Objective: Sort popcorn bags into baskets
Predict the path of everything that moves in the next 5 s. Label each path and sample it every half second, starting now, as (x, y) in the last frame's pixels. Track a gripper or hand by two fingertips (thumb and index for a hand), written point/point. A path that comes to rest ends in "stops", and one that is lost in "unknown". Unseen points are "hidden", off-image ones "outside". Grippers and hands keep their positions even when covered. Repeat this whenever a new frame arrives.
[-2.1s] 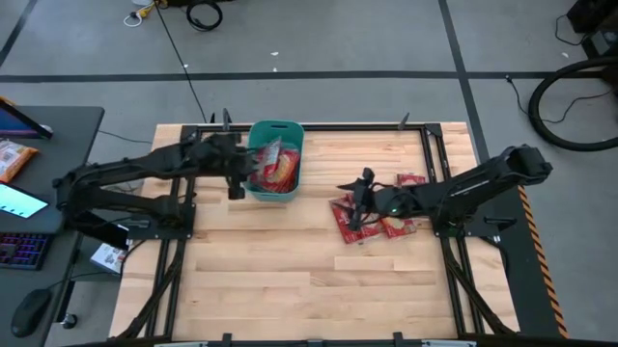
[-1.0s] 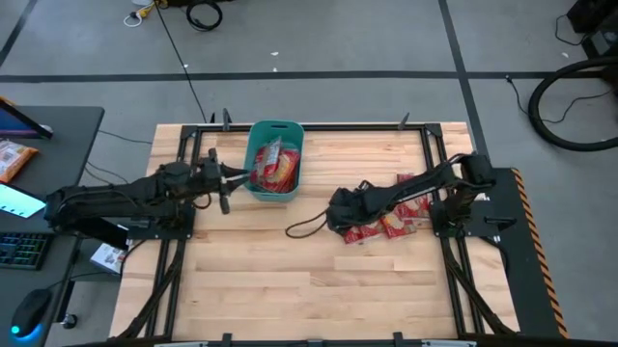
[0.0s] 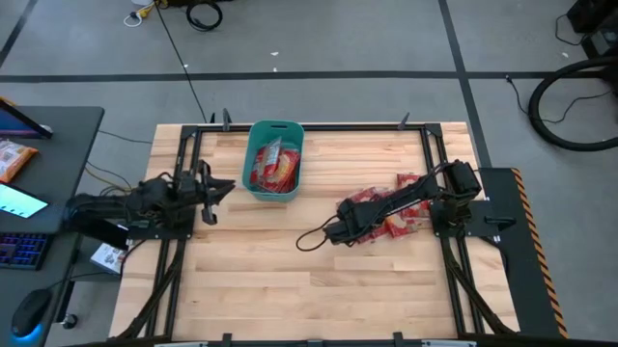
red popcorn bag: (362, 207) (355, 206) (338, 201) (310, 174) (286, 162) (277, 157) (274, 154) stops
red popcorn bag: (354, 221) (351, 226) (347, 230) stops
robot's right gripper: (361, 222)/(364, 218) (353, 224)/(354, 224) (337, 208)/(338, 208) (319, 172)/(319, 171) (287, 163)/(287, 163) (277, 164)/(277, 163) (283, 161)/(279, 154) (302, 191)/(301, 178) (316, 228)/(318, 215) (324, 246)/(325, 233) (340, 250)/(341, 238)

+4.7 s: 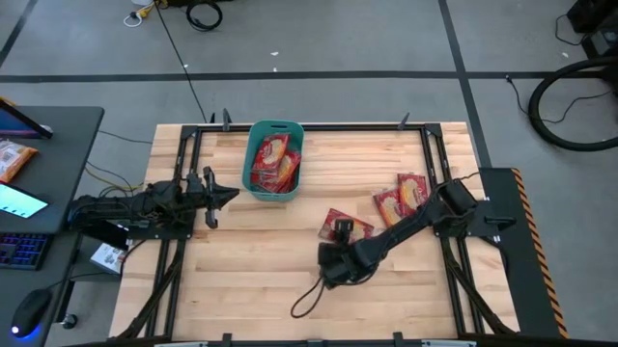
red popcorn bag: (347, 231) (346, 230) (345, 227) (340, 205) (324, 183) (301, 171) (279, 161) (277, 160) stops
robot's right gripper: (330, 249)/(331, 237) (342, 248)/(343, 237) (343, 243)/(343, 242) (336, 215)/(336, 215) (324, 176)/(324, 176) (290, 167)/(290, 167) (289, 161)/(286, 159) (296, 158)/(293, 152) (313, 166)/(313, 158) (306, 164)/(304, 157) (304, 159)/(303, 153)

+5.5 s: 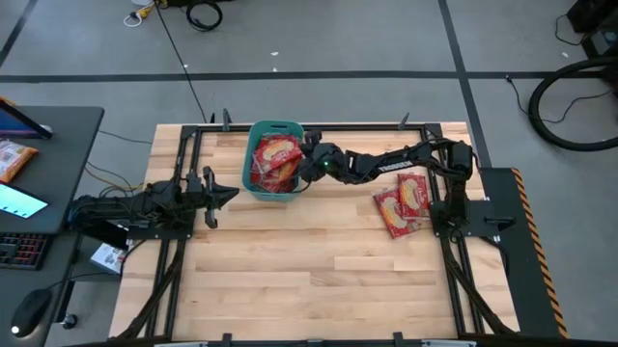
red popcorn bag: (277, 154) (277, 155) (276, 155) (275, 155) (274, 154) (272, 152) (270, 150) (269, 148) (267, 146) (264, 148) (263, 153)
human hand: outside outside outside outside outside outside (315, 337)/(338, 336) outside outside outside (309, 335)/(317, 321)
robot's right gripper: (300, 145)/(300, 145) (293, 156)/(293, 154) (274, 163)/(274, 156) (288, 166)/(286, 154) (287, 161)/(286, 149) (289, 159)/(286, 148) (292, 153)/(289, 143) (290, 143)/(290, 142) (284, 140)/(283, 139) (279, 141)/(278, 140) (278, 141)/(276, 139)

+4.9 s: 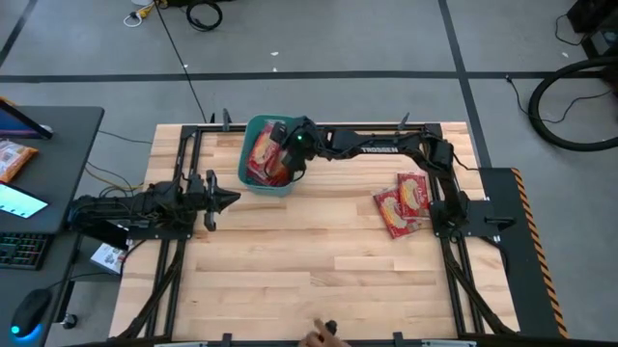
red popcorn bag: (397, 213) (397, 213) (397, 213) (397, 213) (397, 213) (396, 213) (396, 213) (361, 199) (319, 168) (292, 152) (275, 152)
human hand: (309, 335)/(317, 321) outside outside outside outside outside outside outside outside outside (323, 345)/(330, 334)
robot's right gripper: (278, 141)/(276, 139) (281, 139)/(276, 132) (297, 121)/(295, 111) (313, 160)/(315, 149) (351, 206)/(357, 196) (377, 225)/(384, 217) (385, 226)/(391, 219) (365, 214)/(365, 214) (328, 168)/(328, 168) (287, 160)/(287, 160) (281, 153)/(280, 153)

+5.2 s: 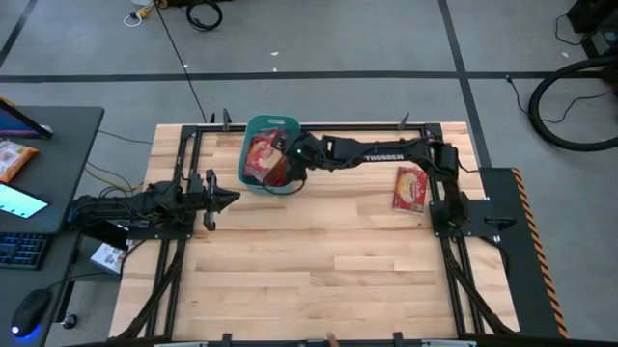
red popcorn bag: (410, 190) (410, 190) (410, 190) (410, 190) (410, 190) (410, 190) (410, 190) (408, 189) (396, 186) (329, 169) (307, 162)
robot's right gripper: (282, 148)/(280, 146) (299, 128)/(298, 121) (325, 171)/(326, 163) (361, 185)/(364, 178) (389, 191)/(396, 186) (392, 202)/(401, 195) (391, 193)/(404, 186) (397, 193)/(404, 189) (384, 190)/(384, 189) (328, 177)/(328, 177) (293, 160)/(293, 160)

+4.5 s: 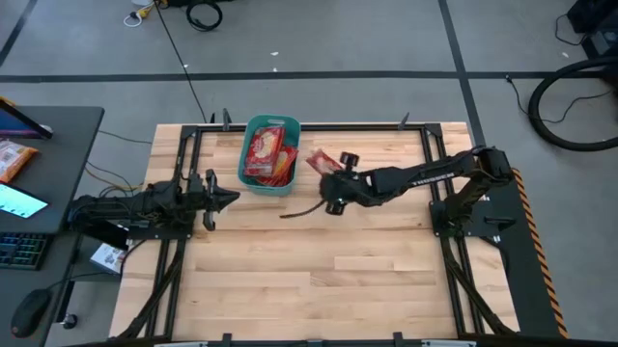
red popcorn bag: (329, 169) (307, 162) (285, 155) (269, 147) (271, 141) (272, 137) stops
robot's right gripper: (328, 177)/(328, 177) (293, 160)/(293, 160) (277, 158)/(277, 158) (274, 160)/(274, 160) (274, 149)/(269, 145) (279, 142)/(273, 134) (292, 147)/(290, 136) (318, 158)/(320, 146) (333, 176)/(336, 164) (338, 190)/(343, 180) (346, 186)/(350, 178)

